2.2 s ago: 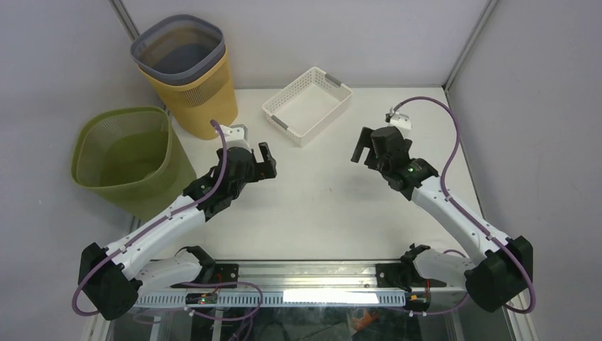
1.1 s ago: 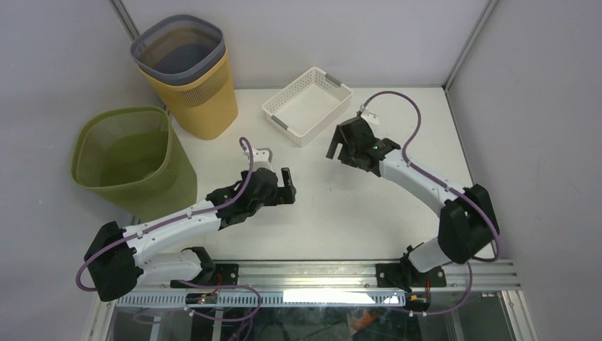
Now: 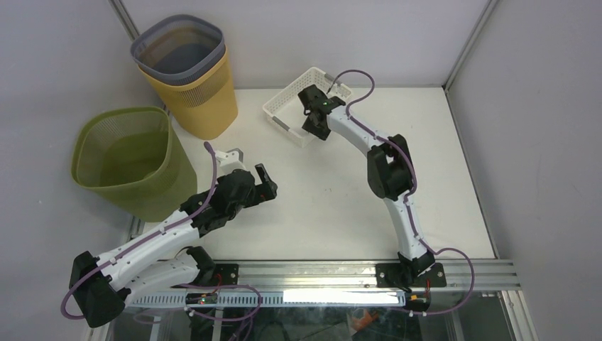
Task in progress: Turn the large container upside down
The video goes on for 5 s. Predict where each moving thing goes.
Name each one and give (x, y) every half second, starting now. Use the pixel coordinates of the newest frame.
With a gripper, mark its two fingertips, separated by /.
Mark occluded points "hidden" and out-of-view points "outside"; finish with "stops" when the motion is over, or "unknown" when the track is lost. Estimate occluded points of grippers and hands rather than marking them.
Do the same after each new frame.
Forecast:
white perforated basket: (307, 106) (316, 132) (321, 142) (321, 142) (314, 138) (330, 135) (320, 137) (329, 142) (338, 146) (312, 144) (291, 140)
robot's left gripper: (249, 193)/(275, 185) (251, 190)/(277, 183) (247, 177)/(272, 166) (243, 175)/(268, 164) (240, 179)/(265, 167) (243, 178)/(269, 168) (258, 176)/(282, 169) (268, 172)/(291, 166) (275, 166)/(298, 161) (268, 161)/(289, 154) (253, 151)/(274, 142)
robot's right gripper: (312, 131)/(321, 136) (345, 162)/(356, 165) (330, 155)/(354, 156) (287, 168)/(305, 164) (292, 164)/(292, 164) (323, 147)/(323, 147) (320, 146)/(320, 147) (344, 151)/(344, 152) (358, 154)/(358, 154) (338, 147)/(338, 147) (303, 139)/(303, 140)

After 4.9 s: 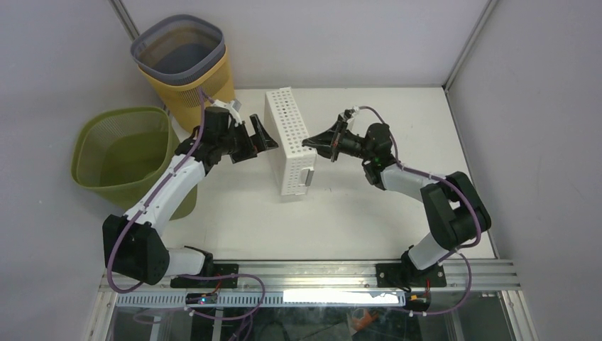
white perforated basket: (290, 141) (303, 140) (324, 147) (339, 151) (342, 154) (342, 154) (365, 145) (392, 134) (414, 124) stops
robot's left gripper: (255, 154)/(277, 145) (253, 147)/(275, 138) (254, 156)/(275, 148) (257, 162)/(277, 154) (253, 166)/(274, 159) (251, 175)/(274, 170) (249, 177)/(273, 172) (254, 179)/(279, 176) (271, 153)/(300, 154) (175, 134)/(209, 117) (160, 141)/(195, 128)
robot's right gripper: (303, 141)/(303, 141) (320, 149)/(320, 150) (345, 147)/(345, 156) (370, 158)/(385, 177) (324, 158)/(348, 162) (282, 169)/(305, 171) (330, 144)/(352, 150) (332, 137)/(354, 142) (341, 130)/(363, 136) (327, 144)/(350, 150) (325, 146)/(348, 151)

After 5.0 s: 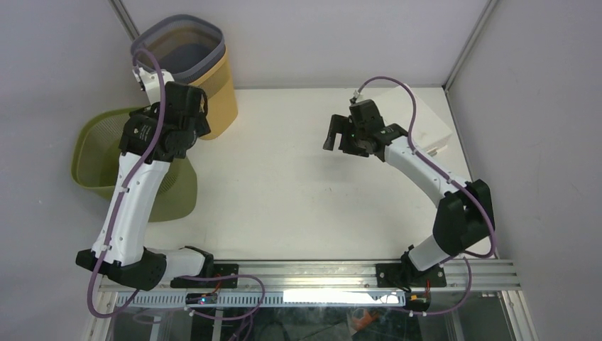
olive green bin: (136, 162) (136, 162) (136, 162) (143, 163) (159, 166) (230, 152) (316, 149) (344, 163) (335, 164) (330, 166) (326, 166)
robot's left gripper: (156, 140)/(192, 126) (137, 133)/(172, 117) (151, 136)/(185, 122) (153, 147)/(182, 134) (181, 137)/(182, 137) (264, 128)/(266, 128) (329, 115)/(329, 115) (327, 127)/(327, 127) (300, 133)/(303, 130) (282, 134)/(302, 127) (275, 126)/(299, 123)
robot's right gripper: (325, 146)/(349, 151) (353, 120)/(375, 128) (348, 129)/(370, 136) (341, 148)/(364, 154) (346, 150)/(370, 156) (362, 127)/(387, 136) (390, 104)/(417, 115) (392, 116)/(419, 128) (376, 144)/(402, 154) (367, 157)/(389, 169) (369, 154)/(385, 167)

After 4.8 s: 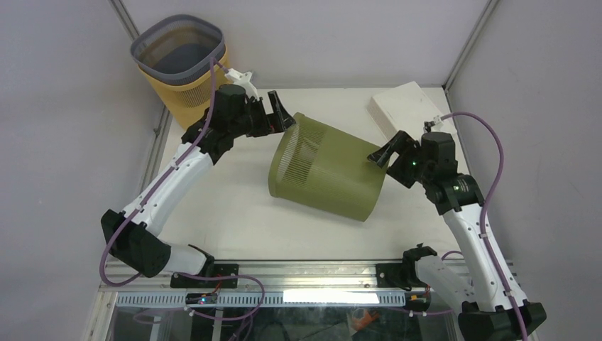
olive green bin: (327, 167) (325, 166) (325, 166) (323, 165) (321, 164) (320, 159) (322, 152) (328, 147) (329, 142) (357, 146) (365, 151)
robot's left gripper: (271, 126)/(294, 121) (273, 132)/(298, 129) (268, 133)/(294, 131) (268, 139)/(294, 137) (269, 144)/(296, 142) (273, 141)/(299, 140) (274, 134)/(300, 131) (278, 127)/(303, 124) (279, 122)/(304, 119) (282, 144)/(307, 144) (275, 145)/(301, 144)
robot's right gripper: (369, 157)/(387, 170) (366, 151)/(378, 163) (373, 151)/(389, 165) (367, 163)/(383, 177) (366, 159)/(380, 171) (363, 152)/(375, 164) (365, 126)/(375, 139) (367, 111)/(376, 124) (364, 107)/(374, 119) (339, 81)/(348, 89) (346, 82)/(363, 90)

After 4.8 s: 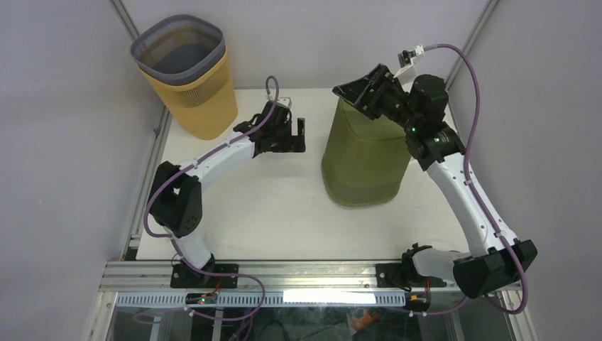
olive green bin: (367, 151) (362, 151) (347, 139) (331, 120) (326, 109) (322, 104) (319, 99) stops
grey slotted bin: (184, 68) (184, 68) (184, 68) (184, 68) (184, 68) (184, 68) (184, 68) (177, 72) (178, 84) (214, 101) (228, 107)
yellow slotted bin: (191, 85) (191, 85) (191, 85) (191, 85) (191, 85) (191, 85) (191, 85) (183, 89) (188, 100) (223, 117) (238, 123)
robot's left gripper: (278, 148)/(304, 147) (266, 134)/(293, 132) (248, 134)/(277, 131) (226, 98)/(259, 94) (189, 61)/(220, 50) (183, 55)/(214, 48) (183, 53)/(213, 50) (200, 61)/(210, 61) (204, 64)/(205, 64) (255, 87)/(256, 87) (254, 96)/(255, 96)
robot's right gripper: (335, 88)/(346, 97) (395, 110)/(420, 118) (367, 148)/(384, 157) (346, 93)/(364, 104) (338, 136)/(357, 139) (314, 137)/(333, 144) (322, 124)/(340, 132) (343, 156)/(364, 163) (340, 158)/(361, 165) (299, 141)/(317, 145) (272, 119)/(285, 127)

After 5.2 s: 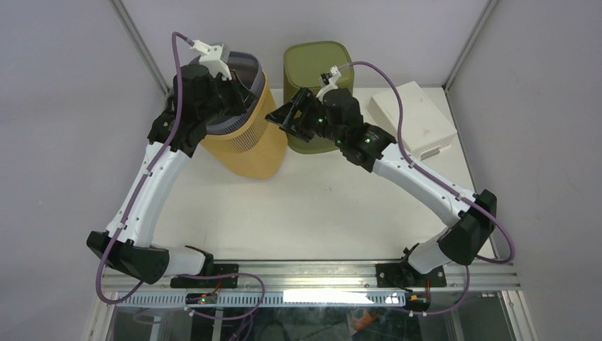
grey slotted bin: (227, 107) (227, 108) (224, 108) (220, 93) (201, 54) (213, 44) (227, 48) (257, 64) (292, 95) (333, 169) (337, 179)
yellow slotted bin: (237, 123) (238, 124) (236, 125) (237, 125) (229, 117) (228, 111) (220, 110) (215, 110) stops
robot's left gripper: (255, 96)/(256, 96) (257, 97)/(258, 97) (255, 96)/(256, 96) (255, 76)/(257, 76) (237, 40)/(239, 40) (209, 4)/(211, 4) (202, 10)/(204, 10) (222, 22)/(223, 22) (271, 57)/(272, 58) (325, 125)/(325, 125) (325, 142)/(326, 142)
robot's right gripper: (267, 116)/(280, 125) (253, 114)/(266, 124) (250, 117)/(261, 127) (252, 113)/(262, 124) (246, 113)/(255, 123) (226, 107)/(241, 120) (270, 137)/(290, 144) (308, 133)/(331, 135) (383, 102)/(410, 110) (384, 112)/(412, 122) (386, 137)/(414, 150)

